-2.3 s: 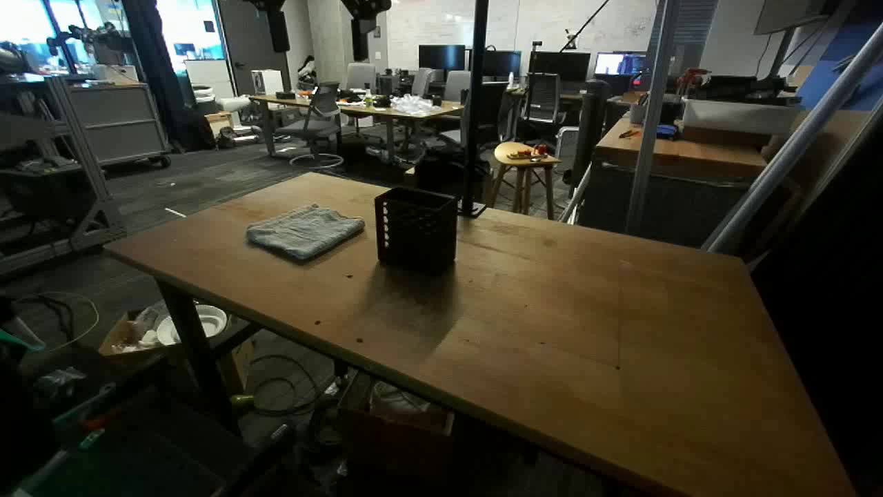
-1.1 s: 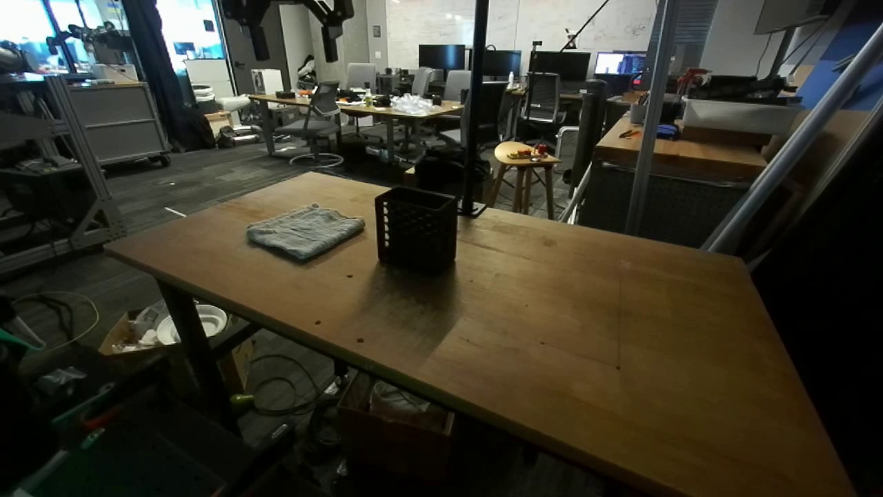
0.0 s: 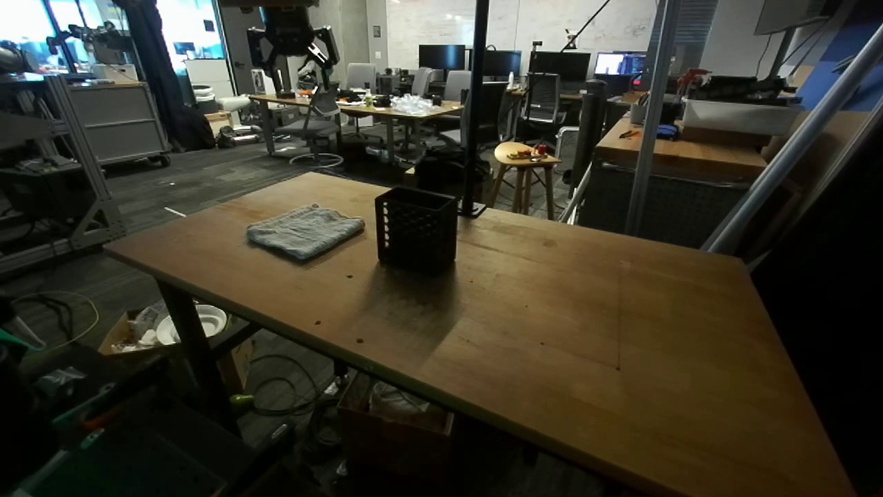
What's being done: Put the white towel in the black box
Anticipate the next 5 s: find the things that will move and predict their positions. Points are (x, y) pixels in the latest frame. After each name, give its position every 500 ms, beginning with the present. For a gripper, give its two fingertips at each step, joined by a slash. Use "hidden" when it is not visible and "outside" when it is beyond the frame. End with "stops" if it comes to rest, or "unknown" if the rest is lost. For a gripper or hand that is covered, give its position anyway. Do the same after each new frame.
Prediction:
white towel: (305, 231) (305, 231) (305, 231) (303, 231) (300, 231) (297, 231) (311, 205) (327, 178) (347, 155) (392, 158) (437, 161)
gripper: (328, 89)/(283, 91) (327, 133)/(283, 135) (306, 182)/(264, 184) (313, 208)/(272, 212) (321, 229)/(281, 232) (305, 234)/(280, 235) (299, 212)/(293, 212) (311, 181)/(306, 181) (351, 131)/(345, 132) (406, 111)/(400, 112) (449, 137)/(442, 137)

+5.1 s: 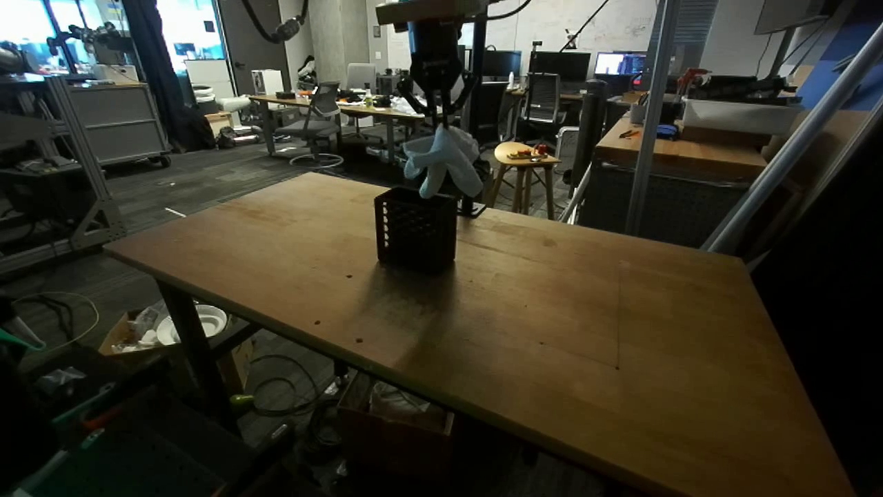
white towel: (443, 162) (428, 176) (419, 191) (420, 194) (421, 198) (421, 204) (416, 210) (419, 208) stops
gripper: (449, 141)/(442, 142) (433, 159)/(427, 160) (421, 179)/(415, 179) (429, 178)/(423, 178) (428, 196)/(422, 196) (423, 209)/(417, 209) (408, 227)/(402, 226) (411, 226)/(405, 225) (444, 190)/(416, 189) (440, 172)/(432, 172) (431, 179)/(426, 179)

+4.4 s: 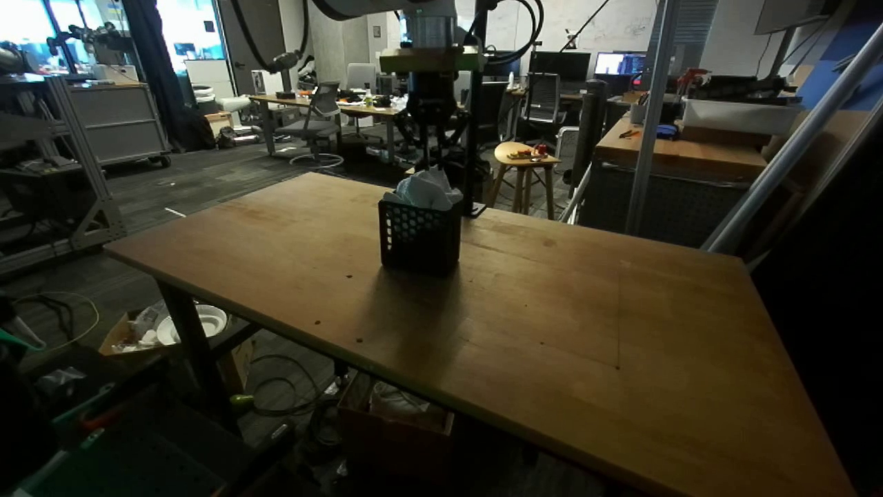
gripper: (443, 173)/(429, 173) (435, 176)/(429, 176) (416, 199)/(410, 199) (402, 224)/(397, 223) (387, 224)/(382, 223) (420, 214)/(415, 213) (443, 170)/(437, 169) (429, 155)/(424, 154) (403, 167)/(399, 166) (405, 161)/(401, 160) (408, 161)/(403, 160)

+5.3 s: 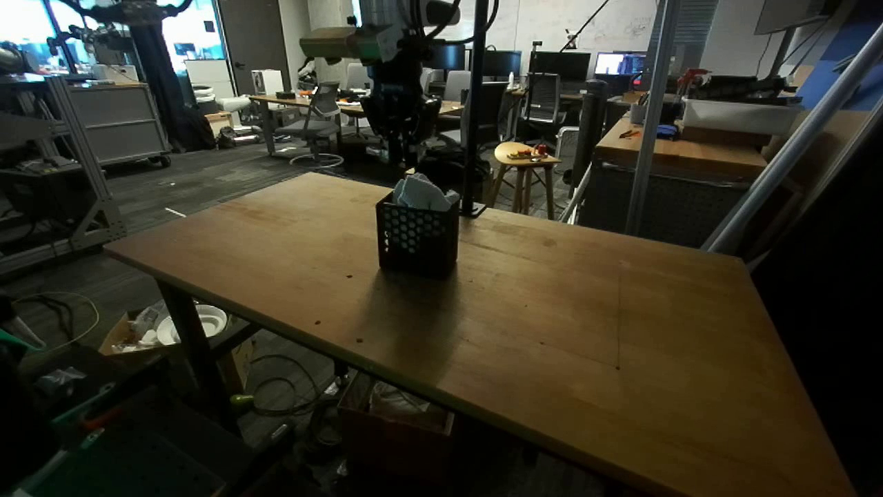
white towel: (421, 210) (421, 211) (421, 211) (421, 210) (421, 208) (420, 206) (417, 217) (417, 227) (417, 231) stops
gripper: (413, 170)/(399, 167) (434, 179)/(405, 172) (446, 194)/(419, 186) (442, 197)/(417, 188) (428, 192)/(424, 191) (422, 186)/(417, 185) (407, 196)/(402, 194) (397, 211)/(392, 210) (401, 212)/(396, 211) (418, 208)/(413, 208) (420, 223)/(414, 222)

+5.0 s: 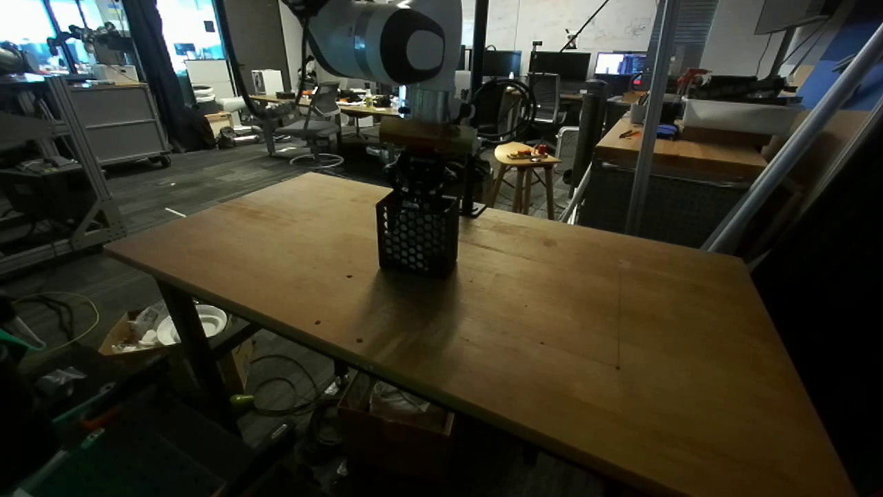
gripper: (420, 223)/(414, 222) (424, 232)/(418, 231) (419, 238)/(414, 237) (407, 246)/(401, 245) (422, 233)/(406, 230) (454, 182)/(413, 177) (437, 184)/(422, 182) (430, 194)/(424, 193) (421, 215)/(416, 214) (407, 223)/(402, 222) (398, 241)/(393, 240)

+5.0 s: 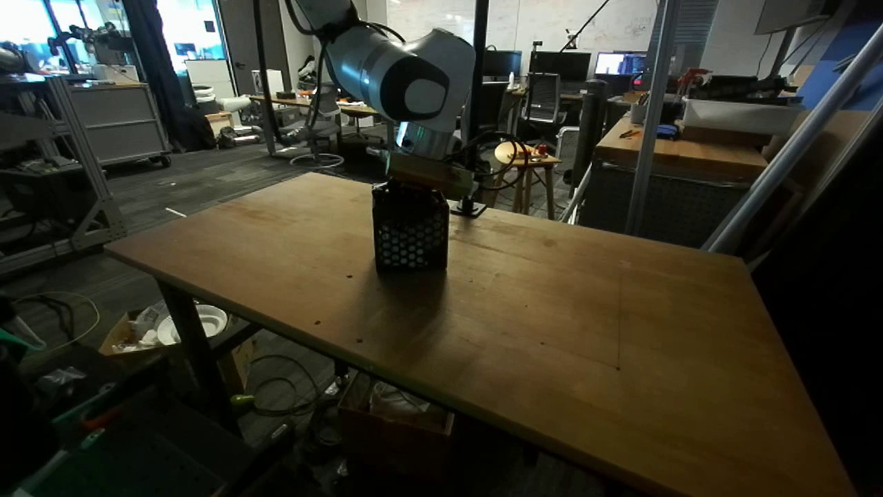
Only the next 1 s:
gripper: (398, 241)/(393, 240) (398, 240)/(393, 239) (415, 191)/(410, 191)

